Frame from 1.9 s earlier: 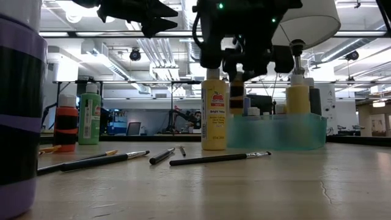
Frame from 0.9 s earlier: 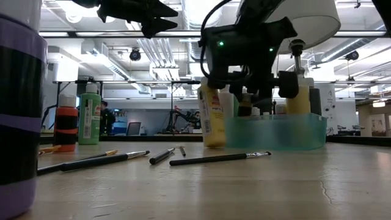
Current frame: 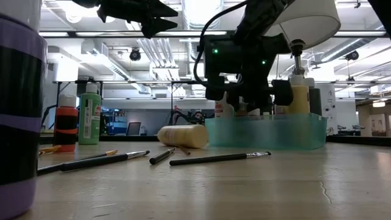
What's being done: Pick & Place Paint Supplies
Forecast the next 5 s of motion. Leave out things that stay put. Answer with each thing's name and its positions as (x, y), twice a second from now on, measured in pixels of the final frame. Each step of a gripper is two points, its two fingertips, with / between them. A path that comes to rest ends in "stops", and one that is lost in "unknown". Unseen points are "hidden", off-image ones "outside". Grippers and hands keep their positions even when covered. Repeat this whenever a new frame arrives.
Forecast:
large yellow paint bottle: (182, 136) (189, 136) (192, 136) (192, 136) (191, 136) (191, 136) (189, 136) (188, 136) (189, 136) (190, 134) (194, 98)
robot's left gripper: (176, 24)/(177, 13) (176, 24)/(177, 13) (176, 24)/(177, 13) (176, 24)/(177, 13) (160, 56)/(157, 47) (163, 105)/(156, 103) (168, 124)/(156, 127) (175, 133)/(161, 138) (174, 134)/(164, 138) (173, 134)/(167, 137) (180, 94)/(173, 98)
robot's right gripper: (237, 109)/(245, 110) (231, 109)/(250, 111) (231, 77)/(246, 79) (244, 37)/(251, 40) (250, 25)/(251, 26) (249, 26)/(249, 26) (249, 26)/(249, 26) (253, 29)/(253, 29) stops

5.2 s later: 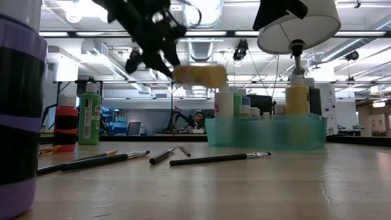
large yellow paint bottle: (197, 75) (206, 38) (215, 2) (215, 41) (221, 27) (225, 18) (227, 16) (227, 15) (233, 9) hidden (293, 3)
robot's left gripper: (181, 70)/(175, 74) (197, 29)/(192, 37) (207, 4)/(204, 10) (200, 18)/(195, 27) (204, 9)/(200, 19) outside/(204, 11) outside/(205, 9) outside/(205, 9) outside outside outside
robot's right gripper: (254, 30)/(254, 30) (256, 28)/(256, 28) (256, 24)/(256, 24) outside outside/(231, 11) outside/(219, 26) (201, 3)/(211, 27) (203, 5)/(210, 23) outside/(217, 13) outside outside

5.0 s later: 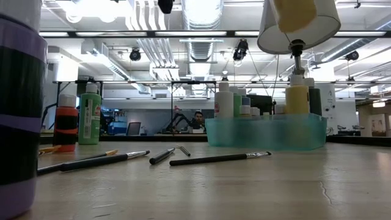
large yellow paint bottle: (293, 3) (298, 18) (292, 89) (297, 91) (303, 94) stops
robot's left gripper: outside outside outside outside outside outside outside outside (196, 13)/(198, 4) (194, 20)/(196, 12) (193, 22)/(195, 14)
robot's right gripper: outside outside (258, 49)/(272, 56) (259, 64)/(273, 70) (258, 75)/(276, 81) (258, 37)/(275, 46) outside outside/(333, 6) outside outside outside

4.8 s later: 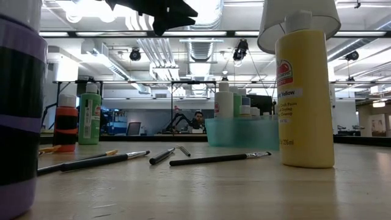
red paint bottle: hidden hidden hidden hidden hidden hidden hidden hidden hidden (327, 28) (287, 51)
robot's right gripper: outside outside outside outside outside outside outside outside outside (328, 5)/(334, 12) (297, 21)/(302, 27)

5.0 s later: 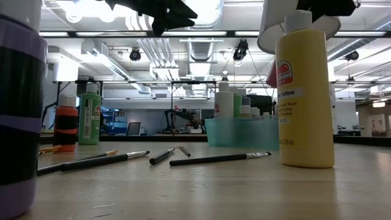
red paint bottle: (287, 51) (271, 57) (269, 62) (270, 75) (271, 87) (270, 101) (269, 111) (269, 114) (270, 115) stops
robot's right gripper: (297, 21)/(302, 27) (276, 28)/(280, 33) (271, 36)/(275, 39) (269, 51)/(272, 53) (267, 64)/(271, 65) (265, 76)/(269, 77) (269, 93)/(273, 93) (264, 95)/(268, 96) (266, 95)/(272, 96) (266, 85)/(273, 88) (262, 64)/(269, 67)

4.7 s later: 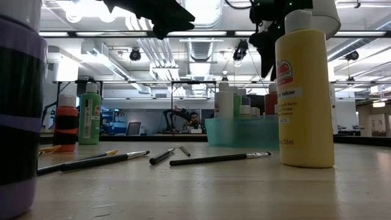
green paint bottle: (90, 116) (90, 116) (90, 116) (90, 116) (90, 116) (90, 116) (90, 116) (94, 116) (97, 116) (102, 116) (103, 116)
robot's left gripper: (192, 26)/(193, 18) (183, 23)/(183, 16) (139, 22)/(140, 17) (94, 43)/(98, 41) (87, 61)/(91, 60) (85, 77)/(91, 77) (84, 79)/(92, 76) (88, 88)/(96, 87) (96, 89)/(104, 88) (102, 91)/(109, 89) (103, 86)/(110, 85)
robot's right gripper: (263, 78)/(270, 81) (263, 54)/(268, 58) (250, 20)/(250, 22) outside outside outside outside outside stops

